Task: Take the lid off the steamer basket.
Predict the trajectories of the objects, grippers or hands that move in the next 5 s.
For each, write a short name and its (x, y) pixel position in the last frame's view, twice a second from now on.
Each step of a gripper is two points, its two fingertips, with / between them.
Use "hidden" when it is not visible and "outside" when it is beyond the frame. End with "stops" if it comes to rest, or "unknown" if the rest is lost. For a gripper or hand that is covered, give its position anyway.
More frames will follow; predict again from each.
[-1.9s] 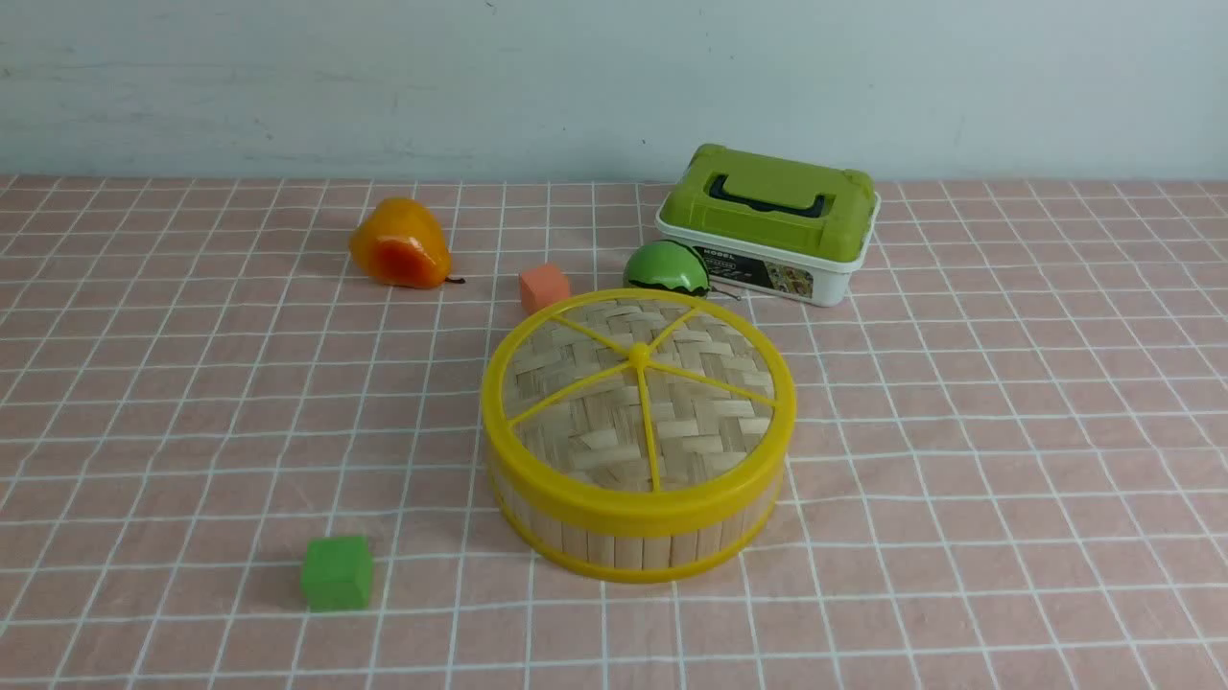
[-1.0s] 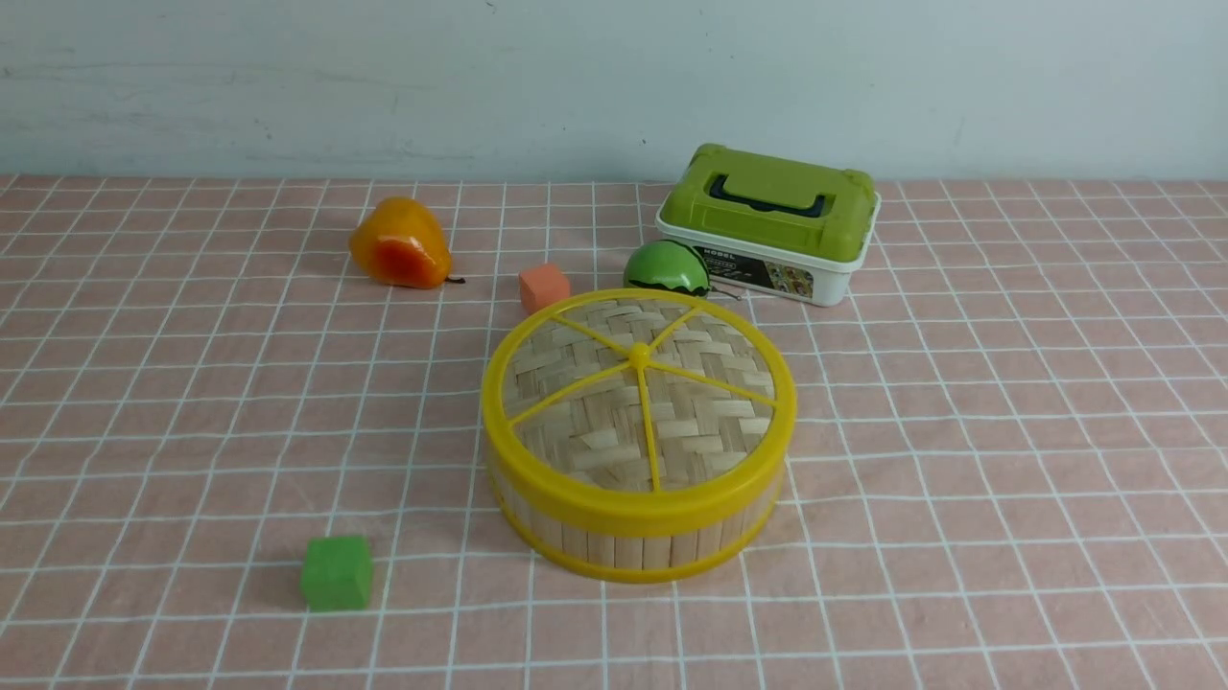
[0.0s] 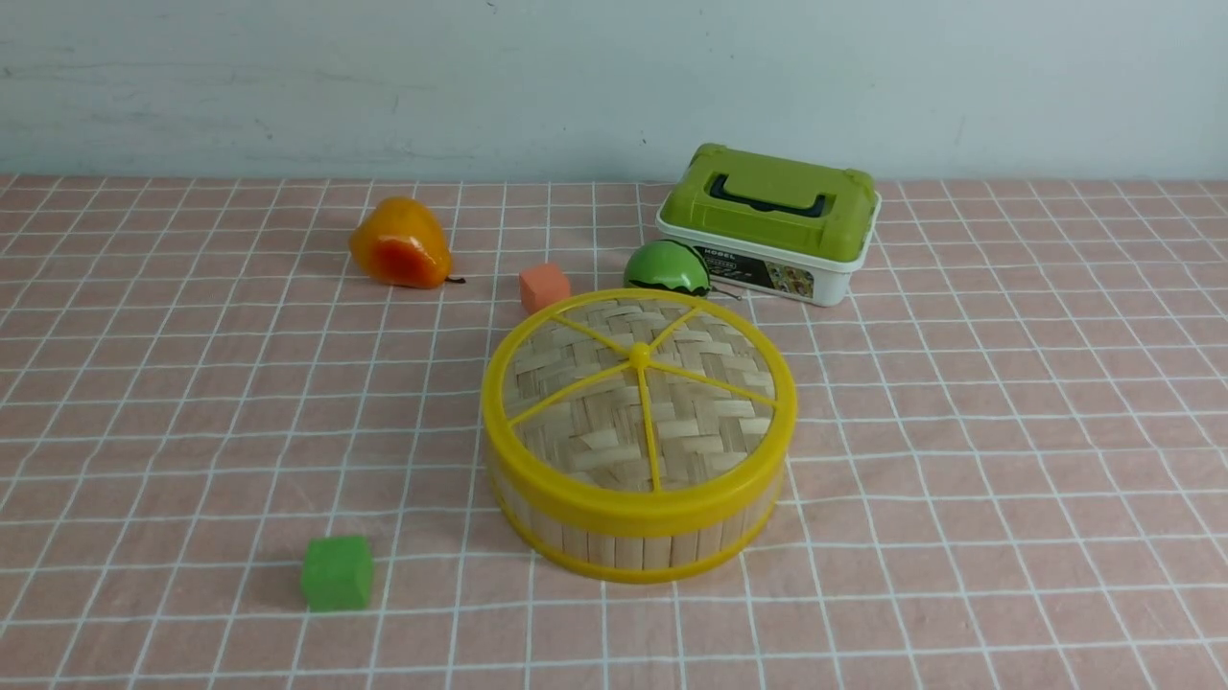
yellow-rimmed woven bamboo steamer lid: (639, 404) (639, 404) (639, 404) (639, 404) (639, 404) (639, 404) (639, 404) (639, 404) (704, 257) (959, 141) (1027, 319)
robot's right gripper: outside outside outside outside (1043, 344)/(1046, 343) (734, 319)/(758, 303) (620, 355)/(675, 325) (615, 371)/(651, 353) (638, 298)/(650, 291) (956, 23)/(973, 16) (1076, 312)/(1091, 309)

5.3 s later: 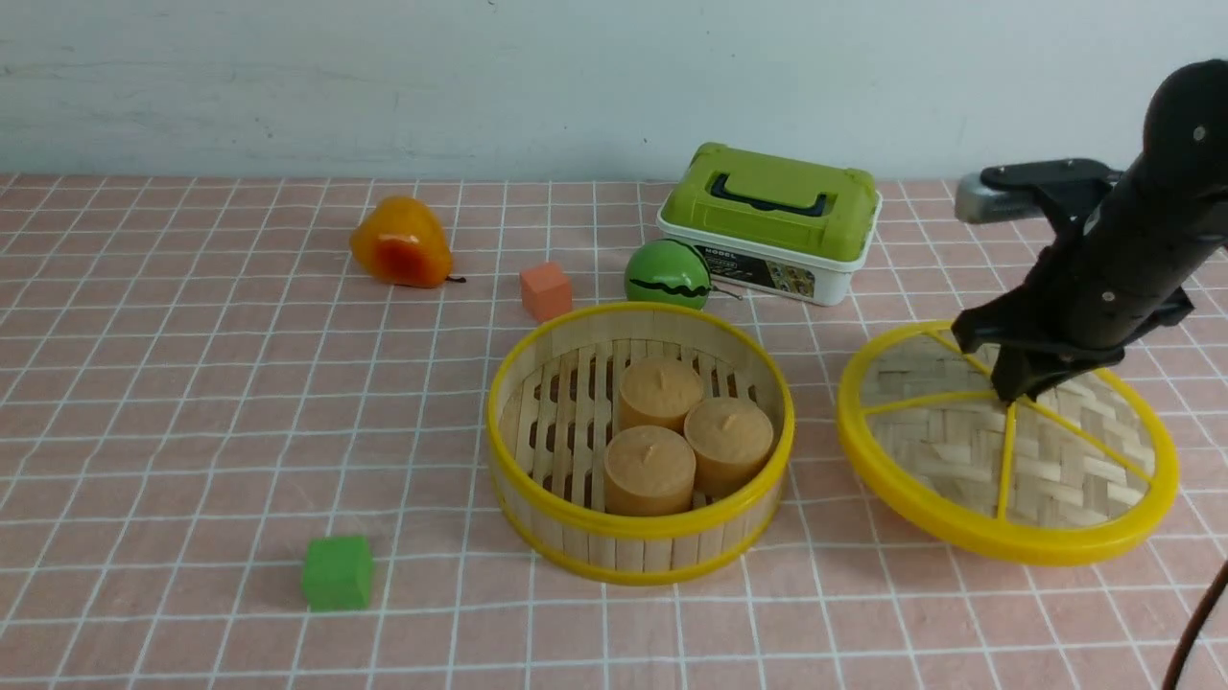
yellow-rimmed woven bamboo steamer lid: (1007, 441) (971, 477) stops
robot's right gripper: (1006, 380)/(1020, 378) (966, 416)/(990, 414) (1013, 317)/(1055, 311) outside outside outside outside outside outside stops

